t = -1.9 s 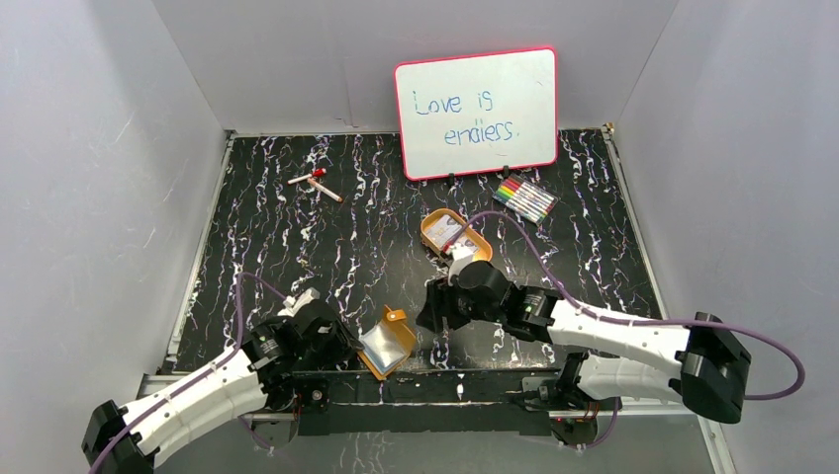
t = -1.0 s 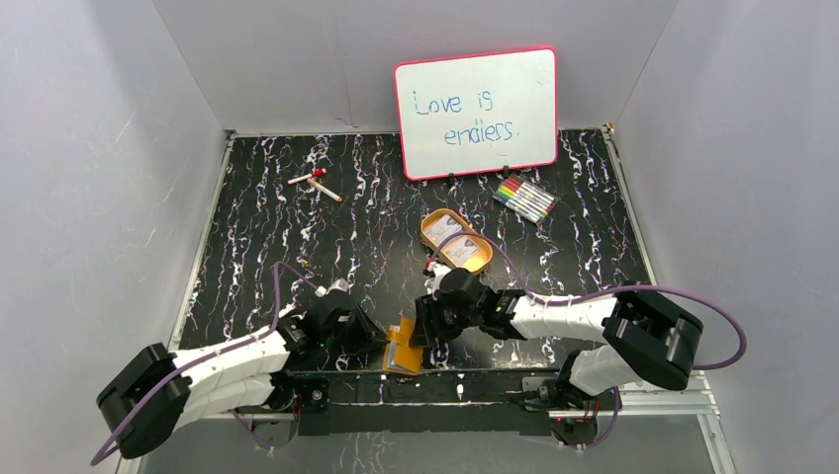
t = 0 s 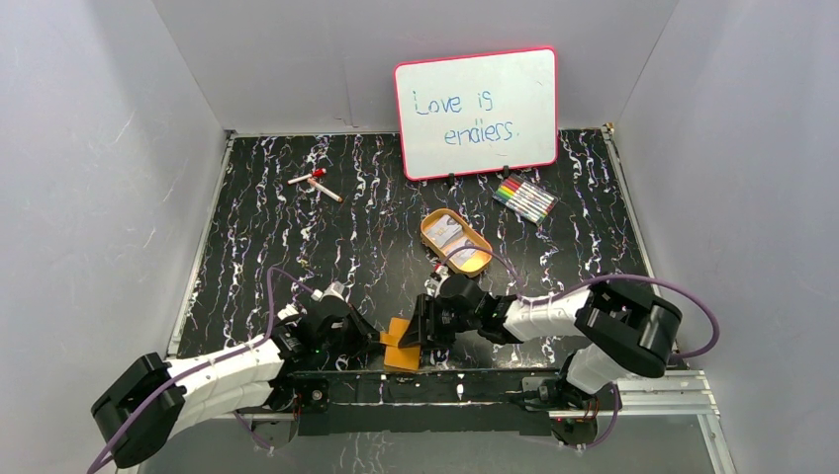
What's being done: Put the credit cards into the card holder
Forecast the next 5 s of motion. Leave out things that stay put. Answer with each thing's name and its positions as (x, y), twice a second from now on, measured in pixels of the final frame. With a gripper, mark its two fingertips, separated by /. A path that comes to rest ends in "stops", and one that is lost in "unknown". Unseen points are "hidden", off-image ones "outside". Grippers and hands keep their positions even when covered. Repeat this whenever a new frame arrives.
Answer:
orange card holder: (402, 344) (403, 336) (408, 294) (407, 241) (409, 219) (409, 215) hidden (408, 212) (408, 210) (402, 206) (395, 201)
robot's left gripper: (385, 340)/(386, 339) (386, 339)/(387, 338) (359, 288)/(382, 279) (355, 237)/(388, 253) (371, 216)/(402, 246) (403, 217)/(422, 247) (400, 210)/(411, 223) (391, 209)/(407, 229) (378, 207)/(403, 234) (398, 221)/(404, 229) (395, 219)/(398, 222)
robot's right gripper: (400, 344)/(415, 347) (404, 344)/(406, 344) (408, 289)/(411, 289) (409, 234)/(413, 236) (413, 213)/(417, 216) (410, 213)/(413, 216) (408, 212)/(412, 214) (409, 212)/(412, 215) (410, 211)/(414, 214) (409, 213)/(412, 216) (403, 205)/(427, 226)

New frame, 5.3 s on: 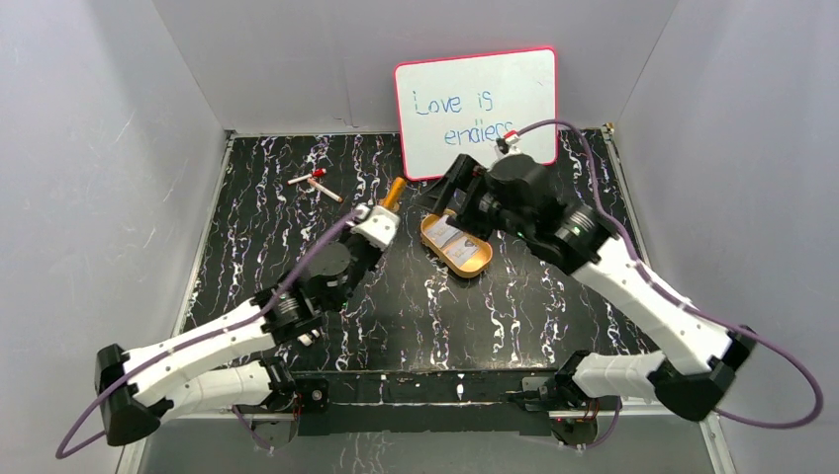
orange card holder: (391, 198) (395, 227) (399, 255) (407, 281) (413, 291) (414, 293) (414, 296) (413, 298) (413, 296) (384, 266) (398, 253)
robot's left gripper: (378, 218)/(381, 221) (391, 260)/(393, 261) (401, 285)/(402, 286) (400, 299)/(400, 301) (404, 299)/(404, 310) (382, 269)/(391, 304) (403, 296)/(407, 310) (409, 296)/(413, 314) (417, 306)/(418, 309) (391, 272)/(393, 274) (405, 258)/(408, 258)
robot's right gripper: (417, 202)/(447, 219) (422, 260)/(436, 241) (433, 264)/(441, 238) (426, 279)/(425, 254) (422, 277)/(422, 277) (422, 278)/(422, 277) (417, 282)/(417, 281) (415, 284)/(415, 283) (417, 288)/(415, 280) (438, 263)/(449, 246) (425, 241)/(440, 236)

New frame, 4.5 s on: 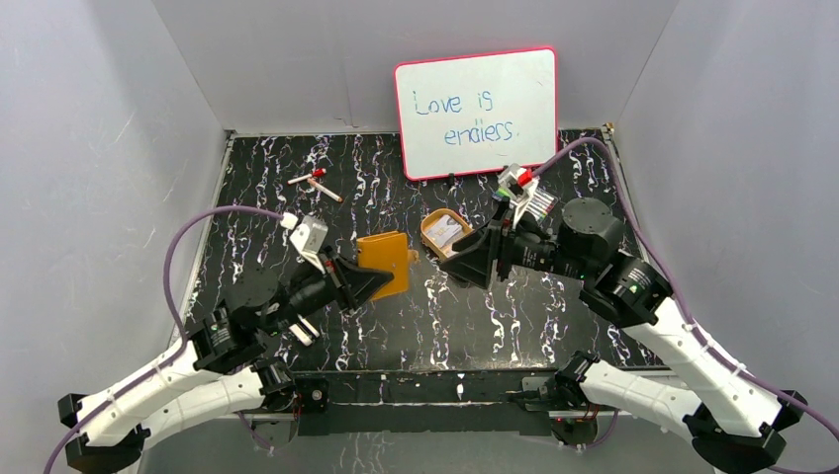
orange card holder: (383, 264) (398, 253) (397, 251) (396, 250) (395, 248) stops
robot's left gripper: (392, 270)/(394, 272) (404, 258)/(408, 258) (403, 255)/(406, 256) (402, 254)/(405, 255) (401, 252)/(404, 253) stops
robot's right gripper: (438, 261)/(450, 245) (425, 241)/(439, 236) (421, 238)/(431, 234) (421, 232)/(425, 230) stops

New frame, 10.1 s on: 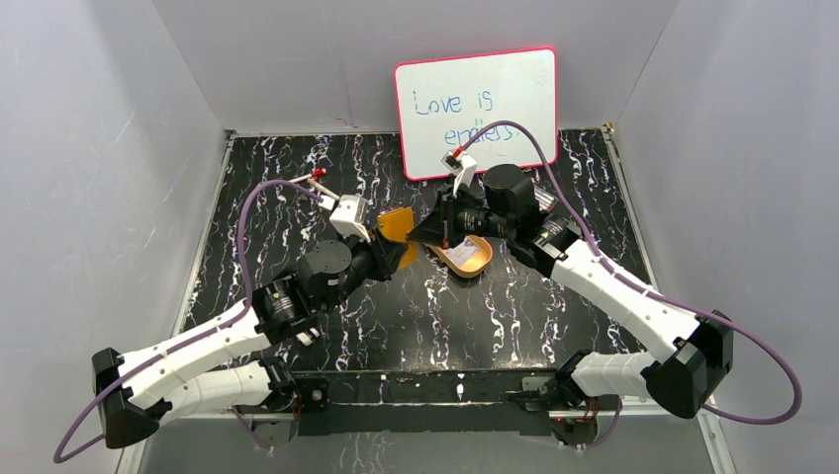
orange card holder: (397, 238) (397, 237) (398, 236) (400, 239) (399, 246) (398, 265) (407, 289) (410, 298) stops
robot's left gripper: (404, 243)/(408, 244) (404, 242)/(408, 243) (406, 242)/(410, 242) (411, 243)/(415, 243) (409, 243)/(413, 244) (403, 276)/(406, 277) (412, 298)/(414, 297) (416, 305)/(418, 304) (391, 304)/(410, 299) (405, 286)/(417, 285) (401, 297)/(418, 296)
robot's right gripper: (408, 235)/(408, 235) (408, 233)/(408, 233) (408, 233)/(408, 233) (411, 234)/(411, 234) (407, 240)/(418, 233) (441, 244)/(459, 233) (450, 267)/(468, 259) (452, 269)/(469, 261) (452, 268)/(469, 260) (452, 269)/(468, 261) (453, 275)/(471, 268)

